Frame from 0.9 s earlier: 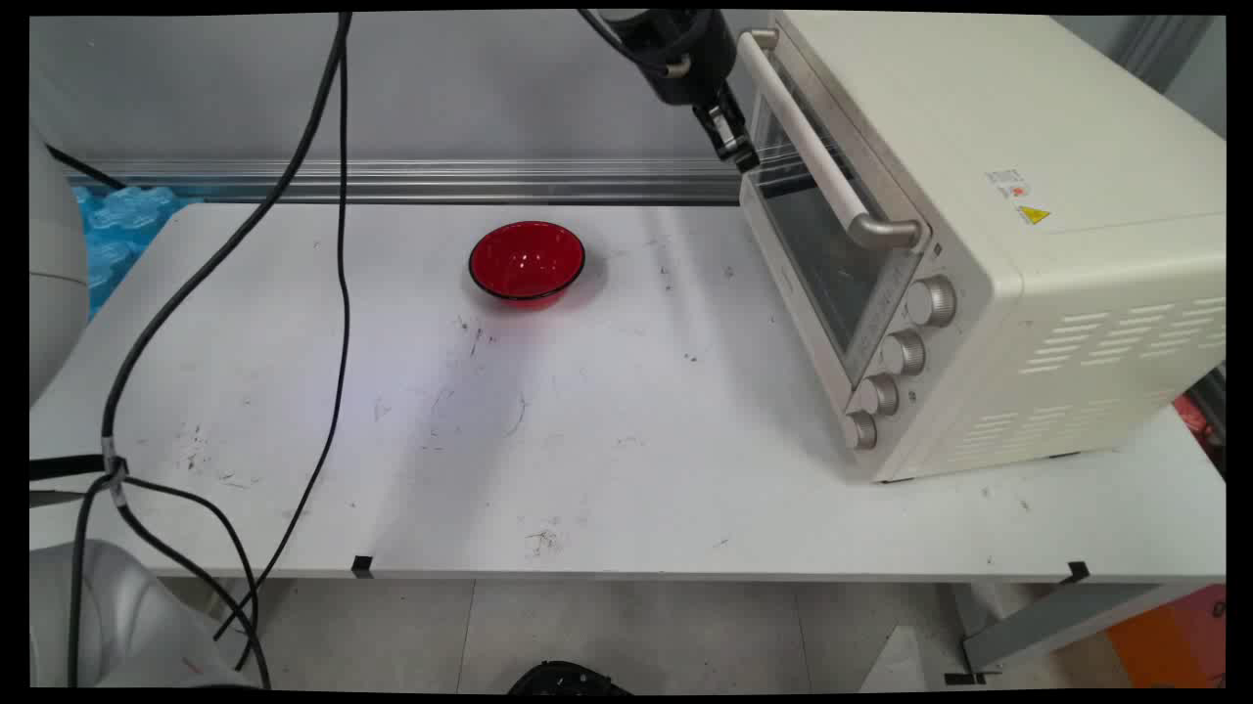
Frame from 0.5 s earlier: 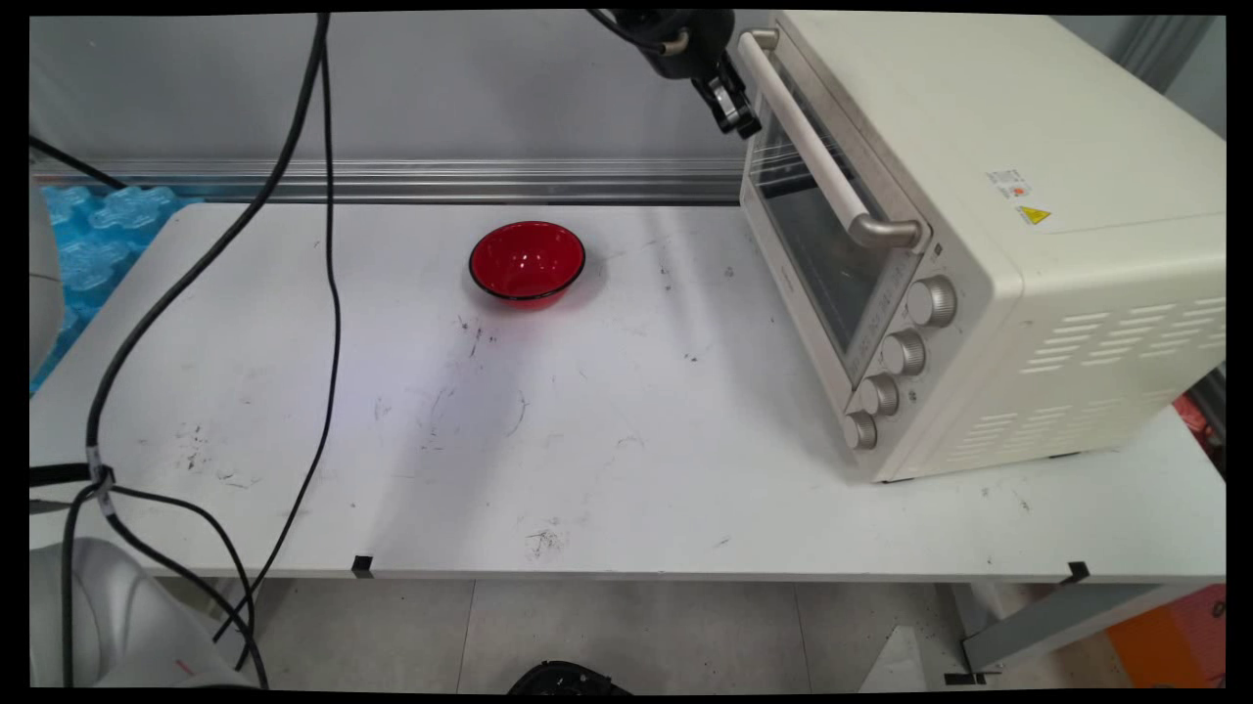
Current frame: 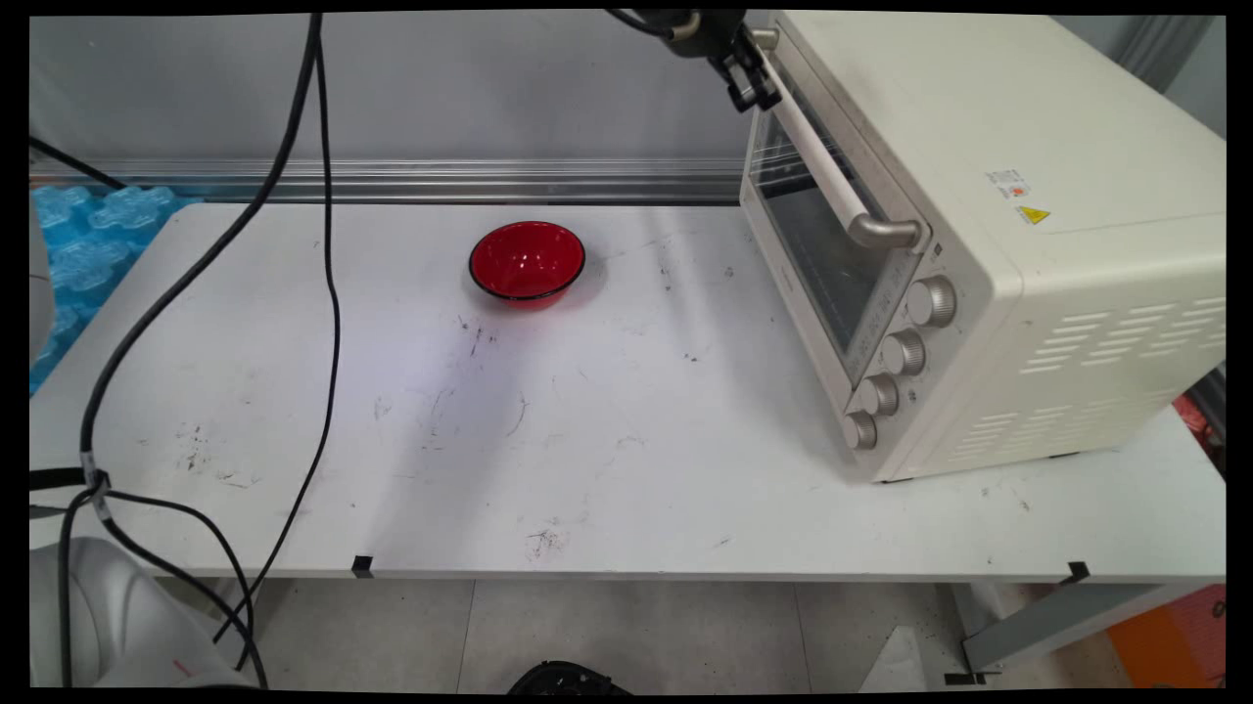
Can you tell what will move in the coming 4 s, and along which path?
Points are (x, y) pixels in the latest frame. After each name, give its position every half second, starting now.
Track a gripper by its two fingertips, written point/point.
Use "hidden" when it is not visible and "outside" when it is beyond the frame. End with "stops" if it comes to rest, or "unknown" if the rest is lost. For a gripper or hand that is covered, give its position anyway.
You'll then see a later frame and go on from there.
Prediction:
toaster oven glass door with handle: (824, 205) (824, 205) (824, 205) (828, 205) (821, 208) (801, 216) (777, 227) (758, 237) (742, 246)
black robot gripper: (769, 106)/(744, 108) (810, 95)/(783, 98) (836, 106)/(809, 108) (845, 122)/(818, 122) (832, 142)/(805, 141) (794, 169)/(769, 164) (752, 193)/(728, 186) (719, 211)/(695, 205) (691, 227)/(666, 221)

